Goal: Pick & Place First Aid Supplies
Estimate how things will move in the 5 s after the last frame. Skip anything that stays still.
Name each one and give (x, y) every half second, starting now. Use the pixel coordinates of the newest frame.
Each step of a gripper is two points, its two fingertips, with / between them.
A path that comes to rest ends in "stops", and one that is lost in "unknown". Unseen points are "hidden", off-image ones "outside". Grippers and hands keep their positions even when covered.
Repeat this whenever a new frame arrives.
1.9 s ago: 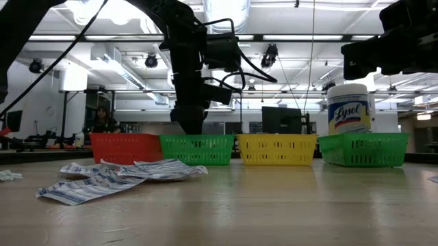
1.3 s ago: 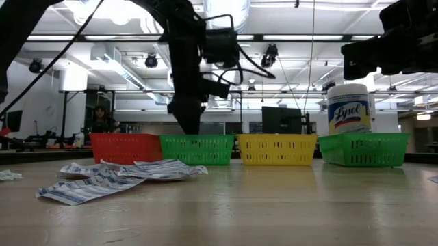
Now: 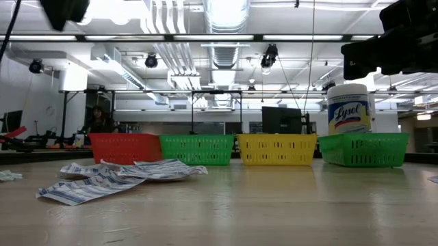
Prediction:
robot's left gripper: (61, 29)/(61, 17) outside outside outside outside outside outside outside outside outside outside

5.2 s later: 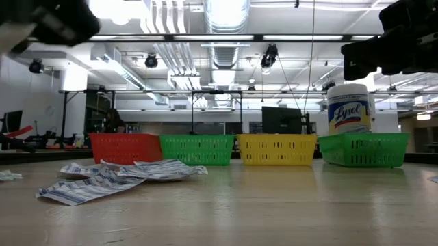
white wrapped packet: (11, 38) (142, 21) (166, 53) (191, 86) (201, 106) (201, 118) (201, 129) hidden hidden hidden hidden
robot's left gripper: (10, 33)/(10, 33) (155, 3)/(155, 3) (191, 44)/(191, 44) (201, 77)/(201, 77) (203, 101)/(203, 101) (202, 107)/(202, 107) (201, 118)/(201, 118) (204, 137)/(204, 137) (203, 143)/(203, 143) (207, 140)/(207, 141) (205, 102)/(205, 104)

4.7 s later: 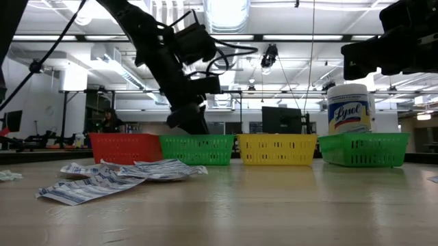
robot's left gripper: (209, 134)/(208, 137) (197, 79)/(197, 79) (165, 42)/(164, 37) (113, 12)/outside outside outside outside outside outside outside outside

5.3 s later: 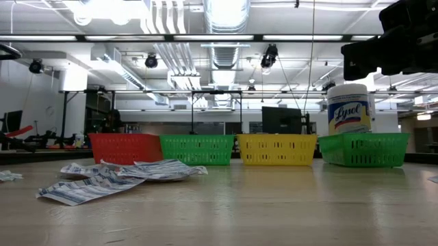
white wrapped packet: hidden hidden hidden (5, 46) (74, 50) (143, 53) (186, 60) (188, 74) (190, 88) (195, 108) (199, 125)
robot's left gripper: outside outside outside outside (113, 11)/(113, 11) (163, 47)/(163, 47) (180, 46)/(180, 46) (183, 63)/(183, 63) (180, 84)/(180, 84) (186, 109)/(186, 109) (189, 122)/(189, 122)

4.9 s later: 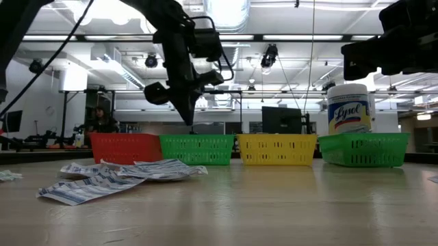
robot's left gripper: (189, 122)/(189, 122) (187, 125)/(187, 125) (185, 144)/(185, 144) (187, 144)/(187, 144) (183, 145)/(191, 144) (190, 127)/(200, 125) (187, 97)/(196, 94) (149, 84)/(156, 83) (124, 72)/(129, 73) (80, 98)/(83, 102) (6, 116)/outside
robot's right gripper: (341, 50)/(341, 50) (341, 50)/(341, 50) (341, 50)/(341, 50) (341, 50)/(341, 50) (341, 50)/(341, 50) (341, 50)/(341, 50) (343, 40)/(343, 40) (344, 44)/(343, 44) (341, 51)/(340, 51) (351, 50)/(351, 50) (352, 53)/(352, 53)

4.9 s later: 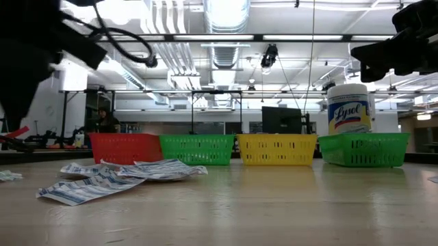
pale green-white packet: (7, 176) (7, 176) (7, 176) (7, 176) (7, 176) (7, 176) hidden hidden hidden hidden (159, 77)
robot's left gripper: (21, 114)/(16, 120) outside outside outside outside outside outside outside outside (115, 54)/(115, 54) (152, 82)/(152, 82)

